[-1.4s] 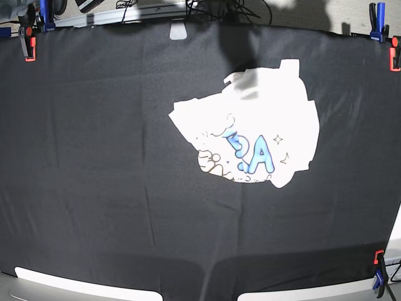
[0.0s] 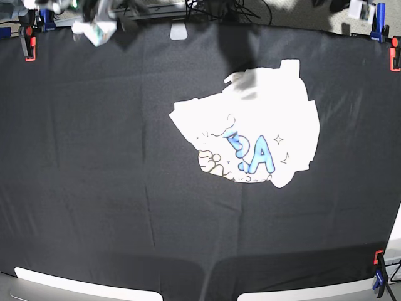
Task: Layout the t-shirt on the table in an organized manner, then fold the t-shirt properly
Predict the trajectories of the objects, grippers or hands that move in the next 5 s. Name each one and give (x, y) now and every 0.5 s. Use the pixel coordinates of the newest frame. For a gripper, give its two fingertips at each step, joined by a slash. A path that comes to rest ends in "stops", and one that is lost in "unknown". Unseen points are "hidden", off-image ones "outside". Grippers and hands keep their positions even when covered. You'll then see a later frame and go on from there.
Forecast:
white printed t-shirt: (256, 125) (256, 125) (256, 125) (256, 125) (257, 125) (257, 125) (253, 124) (181, 134) (163, 137) stops
robot's left gripper: (328, 13)/(314, 9) (335, 106)/(321, 102) (342, 158)/(327, 155) (345, 156)/(332, 154) (346, 147)/(334, 147) (347, 147)/(334, 147) (347, 147)/(334, 147) (336, 146)/(324, 145) (261, 162)/(245, 154) (250, 137)/(235, 133) (238, 136)/(227, 134)
robot's right gripper: (151, 8)/(142, 20) (172, 81)/(161, 92) (180, 138)/(167, 148) (179, 124)/(167, 130) (180, 118)/(169, 123) (193, 119)/(183, 123) (179, 121)/(179, 122) (68, 160)/(67, 160) stops

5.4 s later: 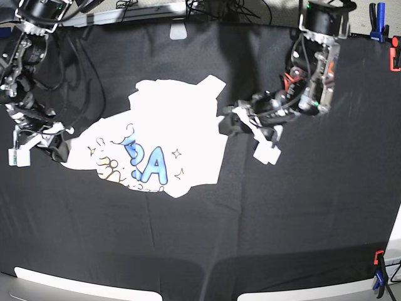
white printed t-shirt: (160, 136) (144, 155) (128, 173) (128, 174) (135, 169) (214, 176) (250, 189) (233, 200) (215, 194) (231, 192) (242, 189)
robot's left gripper: (222, 131)/(221, 131) (262, 158)/(261, 158) (268, 210)/(267, 210) (283, 202)/(283, 202) (261, 147)/(261, 146) (299, 137)/(299, 136) (347, 135)/(346, 134) (361, 177)/(360, 177) (303, 131)/(302, 130) (226, 69)/(226, 67) (193, 71)/(193, 70)
robot's right gripper: (66, 162)/(65, 162) (33, 165)/(33, 165) outside outside (88, 250)/(88, 250) (191, 300)/(190, 300) (223, 299)/(222, 300) (119, 300)/(118, 300) outside outside outside

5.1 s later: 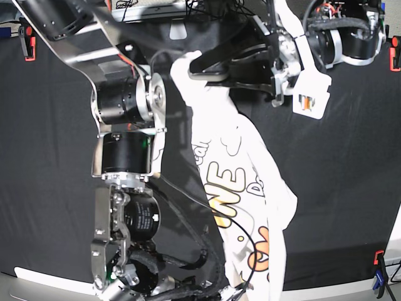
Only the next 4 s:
white printed t-shirt: (241, 189) (221, 177) (183, 189) (207, 179) (207, 172) (207, 168) (207, 164) (206, 159) (206, 153)
robot's left gripper: (193, 70)/(192, 69) (122, 44)/(122, 42) (118, 60)/(117, 58) (118, 56)/(118, 55) (118, 55)/(118, 53) (118, 53)/(117, 51) (127, 77)/(112, 30) (130, 77)/(115, 33) (132, 79)/(116, 36)
robot's right gripper: outside outside outside outside outside outside outside (170, 261)/(155, 264) (171, 206)/(159, 206)

